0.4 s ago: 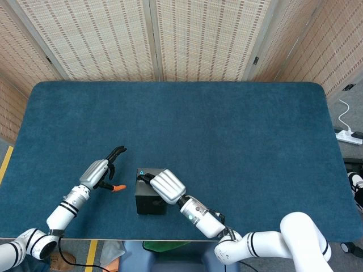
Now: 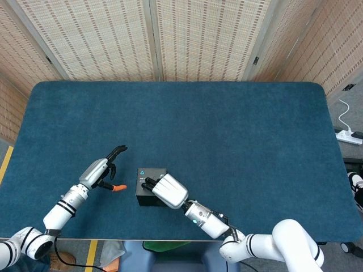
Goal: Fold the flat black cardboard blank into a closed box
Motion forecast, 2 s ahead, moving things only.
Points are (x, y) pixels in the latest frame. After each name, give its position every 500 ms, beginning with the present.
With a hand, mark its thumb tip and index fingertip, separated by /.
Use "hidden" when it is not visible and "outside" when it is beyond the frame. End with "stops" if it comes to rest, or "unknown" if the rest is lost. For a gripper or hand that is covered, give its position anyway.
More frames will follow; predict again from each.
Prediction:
black cardboard box: (152, 187) (151, 182) (157, 182) (161, 182) (161, 182)
left robot hand: (126, 186)/(126, 148) (125, 185)/(125, 146) (106, 178)/(104, 141) (82, 180)/(75, 143) (61, 188)/(50, 151)
right robot hand: (153, 196)/(142, 185) (154, 196)/(144, 185) (181, 180)/(169, 165) (228, 175)/(218, 153) (276, 180)/(269, 154)

